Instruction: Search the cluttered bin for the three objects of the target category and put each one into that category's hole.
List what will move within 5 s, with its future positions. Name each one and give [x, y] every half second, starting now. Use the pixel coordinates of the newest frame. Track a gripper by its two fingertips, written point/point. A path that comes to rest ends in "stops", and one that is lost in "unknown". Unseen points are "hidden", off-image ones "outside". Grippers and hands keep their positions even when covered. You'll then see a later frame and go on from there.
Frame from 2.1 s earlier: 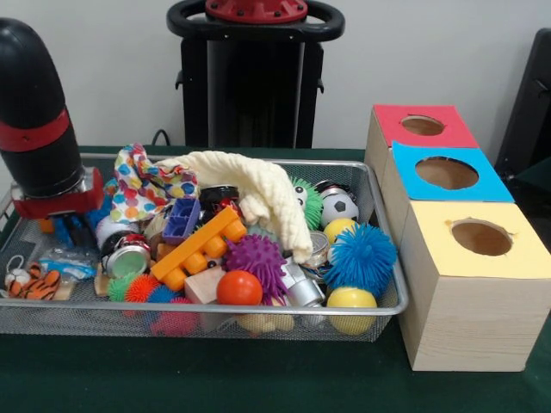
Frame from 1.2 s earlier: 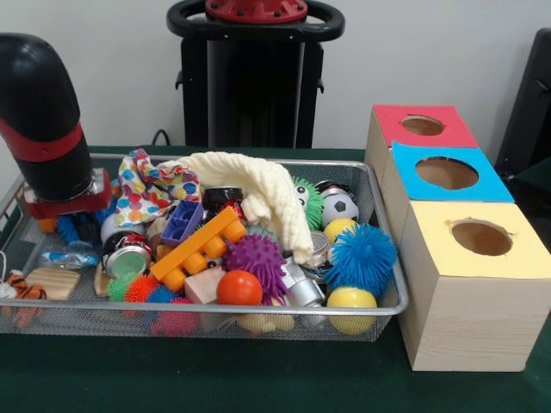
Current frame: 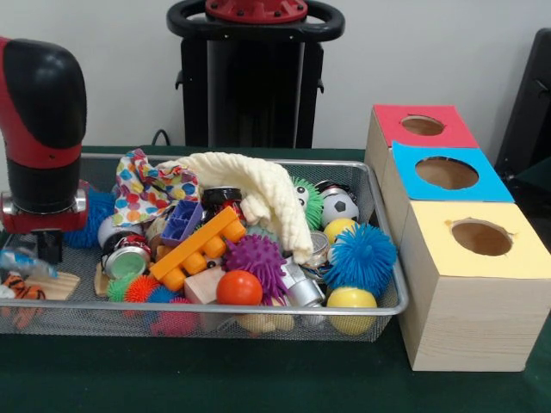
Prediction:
flat wooden block: [51, 287] [51, 287] [50, 287] [50, 287] [50, 287] [50, 287] [48, 290] [41, 303] [38, 307] stops
gripper: [46, 260]/[46, 260] [45, 264]/[45, 264] [44, 264]/[44, 264] [49, 264]/[22, 265] [51, 265]/[24, 267] [55, 261]/[28, 262] [59, 263]/[28, 263] [46, 284]/[15, 281] [40, 288]/[8, 284] [40, 292]/[7, 288] [29, 300]/outside

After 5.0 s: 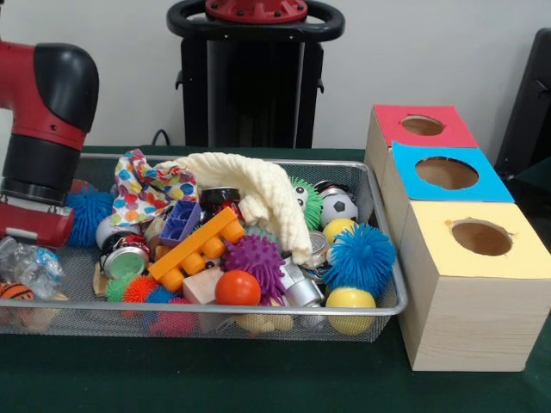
crushed clear plastic bottle with blue label: [30, 266] [34, 266] [35, 267] [33, 265] [26, 258] [22, 258] [30, 250] [84, 256] [161, 274] [165, 277] [166, 277]
plush tiger toy: [10, 299] [14, 298] [14, 297] [15, 295] [13, 291] [11, 290] [11, 290] [17, 327] [25, 389] hidden hidden
gripper: [29, 300]/outside [32, 299]/outside [31, 305]/outside [29, 304]/outside [20, 302]/outside [18, 306]/outside [10, 303]/outside [47, 278]/[10, 274] [100, 251]/[62, 248] [118, 239]/[81, 236] [143, 258]/[110, 256]

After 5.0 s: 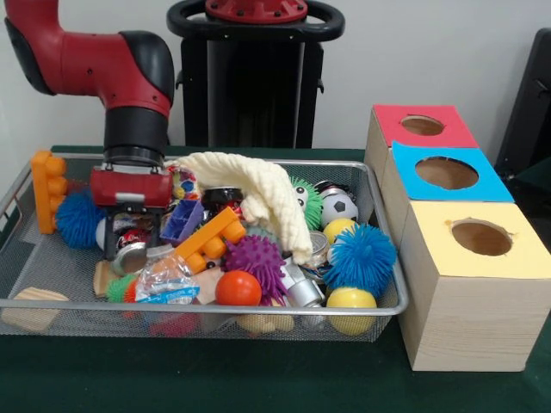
crushed clear plastic bottle with blue label: [166, 277] [166, 277] [166, 277] [166, 277] [165, 277] [164, 277] [163, 277] [162, 277] [157, 278] [135, 284] [88, 310]
long orange toy brick: [199, 250] [199, 250] [199, 250] [199, 250] [202, 249] [212, 246] [215, 246] [213, 245] [209, 244] [201, 248] [199, 249]
gripper: [143, 258]/[110, 256] [141, 266]/[109, 266] [148, 265]/[115, 267] [154, 259]/[122, 263] [158, 257]/[126, 261] [173, 259]/[141, 263] [175, 263]/[143, 265] [173, 261]/[140, 262] [170, 257]/[137, 256] [156, 258]/[122, 255] [147, 263]/[113, 259]

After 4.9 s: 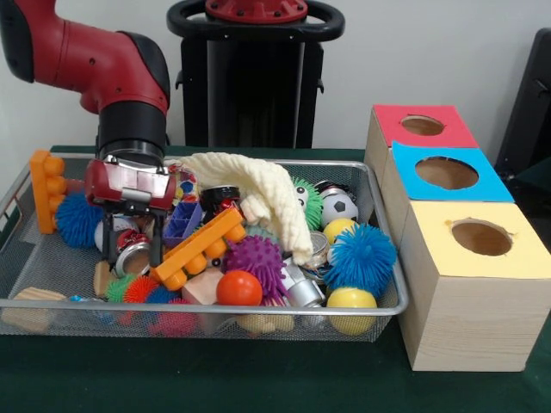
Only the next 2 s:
gripper: [147, 263]/[113, 259] [132, 266]/[99, 260] [113, 263]/[81, 258] [101, 270]/[68, 264] [98, 272]/[68, 269]

